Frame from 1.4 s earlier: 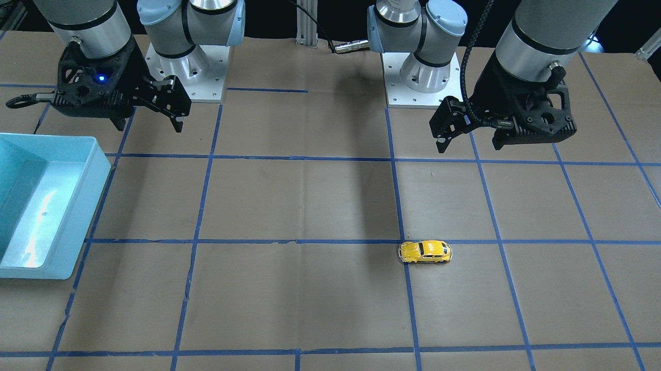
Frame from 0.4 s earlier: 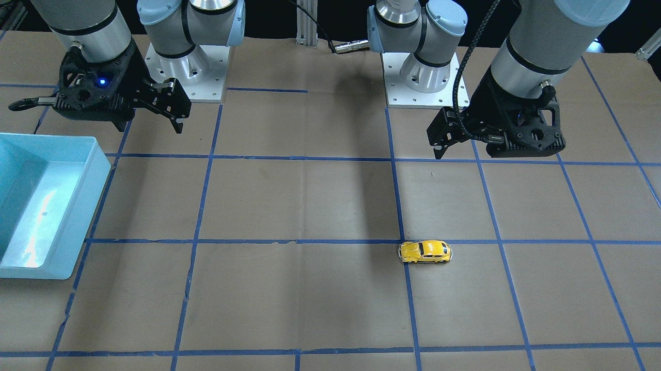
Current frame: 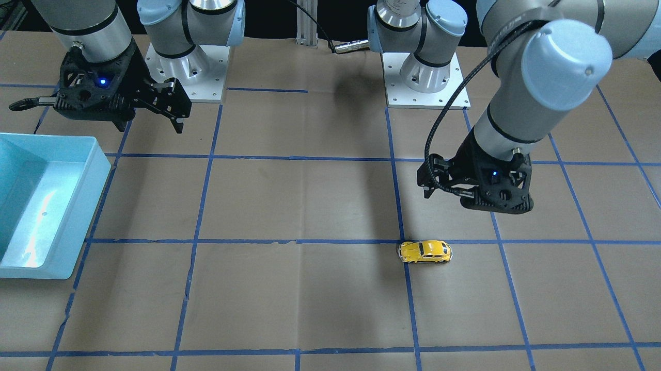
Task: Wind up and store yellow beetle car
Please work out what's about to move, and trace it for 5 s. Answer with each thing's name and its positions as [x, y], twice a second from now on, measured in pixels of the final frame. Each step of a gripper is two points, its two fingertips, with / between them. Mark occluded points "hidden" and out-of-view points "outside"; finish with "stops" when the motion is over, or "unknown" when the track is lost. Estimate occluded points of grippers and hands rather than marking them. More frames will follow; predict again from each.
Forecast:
yellow beetle toy car: [424, 251] [424, 251] [424, 251] [424, 251] [424, 251] [424, 251] [424, 252] [424, 252] [424, 253] [418, 253] [407, 252]
robot's left gripper: [475, 199]/[428, 194] [450, 226]/[407, 208] [437, 235]/[402, 207] [432, 249]/[414, 213] [432, 253]/[420, 216] [438, 258]/[427, 222] [432, 264]/[423, 228] [432, 265]/[425, 231] [430, 263]/[424, 237] [424, 261]/[420, 245] [406, 258]/[403, 242]

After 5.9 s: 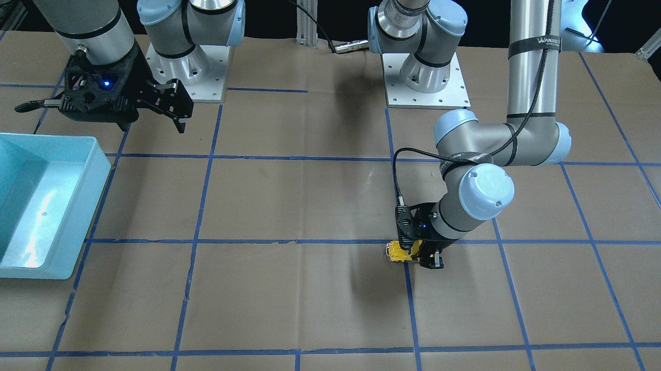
yellow beetle toy car: [412, 250] [424, 252] [436, 253] [447, 254] [458, 254] [469, 254] [476, 254] [483, 253] [489, 253] [484, 253] [472, 253]
robot's left gripper: [415, 257]/[412, 241] [422, 256]/[419, 241] [438, 258]/[434, 242] [451, 259]/[447, 244] [461, 260]/[458, 244] [471, 260]/[468, 244] [477, 260]/[473, 244] [487, 260]/[483, 244] [494, 259]/[490, 243] [497, 258]/[493, 242] [506, 262]/[498, 235]

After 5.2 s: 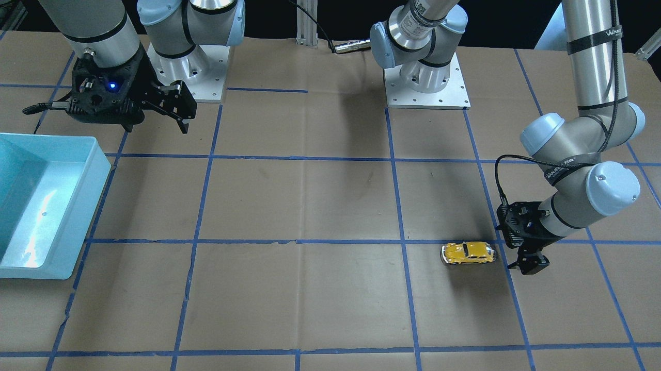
yellow beetle toy car: [468, 253] [367, 257] [237, 264] [178, 268] [119, 271] [91, 273] stops
robot's left gripper: [508, 264]/[498, 232] [512, 265]/[501, 230] [514, 261]/[499, 225] [501, 225]/[477, 189] [496, 178]/[461, 143] [522, 137]/[474, 113] [507, 110]/[456, 105] [469, 106]/[418, 106] [490, 107]/[439, 108] stops
robot's right gripper: [185, 129]/[135, 128] [185, 130]/[135, 129] [184, 130]/[134, 129] [185, 129]/[136, 128] [185, 130]/[135, 129] [165, 135]/[113, 137] [127, 144]/[72, 156] [103, 180]/[51, 202] [105, 218]/[58, 243] [90, 234]/[56, 270] [85, 250]/[70, 290]

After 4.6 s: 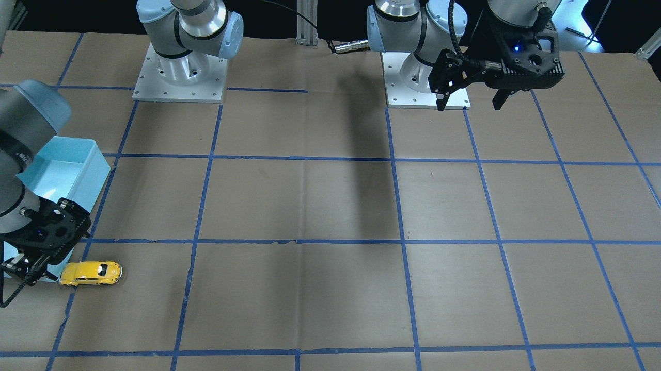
yellow beetle toy car: [91, 273] [91, 273] [90, 273] [87, 272] [85, 271] [64, 274] [45, 264] [33, 234] [22, 204] [30, 201] [41, 201]
robot's right gripper: [87, 237]/[57, 276] [86, 253]/[75, 292] [93, 254]/[86, 287] [99, 253]/[94, 279] [89, 262]/[83, 282] [66, 271]/[57, 293] [43, 251]/[23, 273] [20, 219]/outside [31, 205]/[10, 204] [47, 201]/[29, 197] [53, 202]/[25, 196]

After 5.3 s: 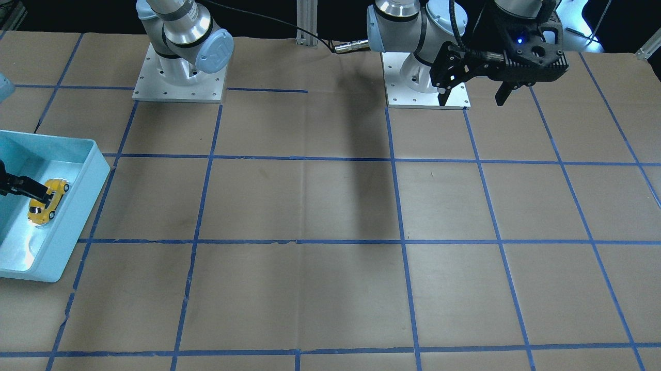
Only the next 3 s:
robot's right gripper: [48, 200]/[11, 193] [38, 186]/outside [62, 167]/[6, 168] [167, 145]/[110, 151] [185, 133]/[129, 139] stops

